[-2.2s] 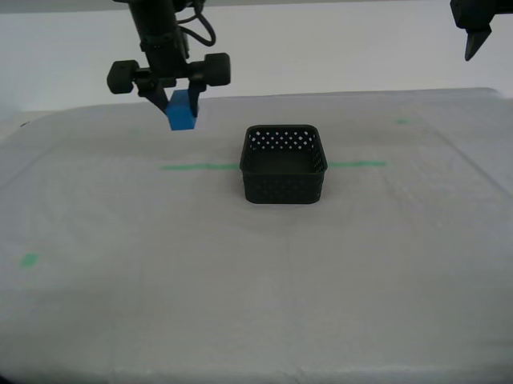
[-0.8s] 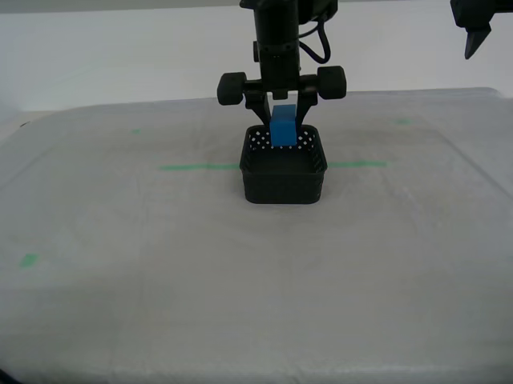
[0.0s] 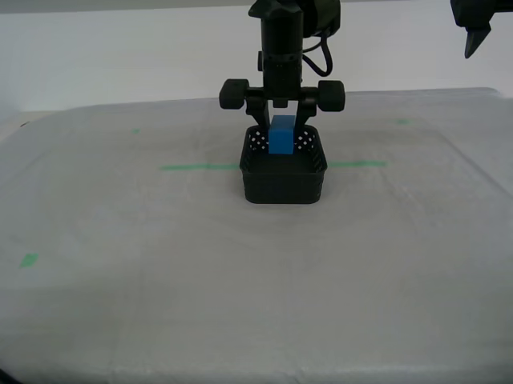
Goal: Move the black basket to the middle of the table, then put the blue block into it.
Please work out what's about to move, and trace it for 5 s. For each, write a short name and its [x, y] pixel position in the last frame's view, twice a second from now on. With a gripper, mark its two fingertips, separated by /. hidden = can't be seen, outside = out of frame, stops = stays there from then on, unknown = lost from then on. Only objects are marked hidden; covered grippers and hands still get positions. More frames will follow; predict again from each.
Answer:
blue block: [281, 134] [278, 134] [277, 162] stops
left gripper: [269, 138]/[295, 139] [265, 138]/[291, 139] [259, 138]/[297, 140] [255, 136]/[303, 139] [250, 110]/[300, 115] [217, 70]/[265, 74] [164, 54]/[212, 55] [126, 63]/[175, 61] [107, 69]/[158, 67] [89, 75]/[141, 73] [78, 78]/[131, 77]

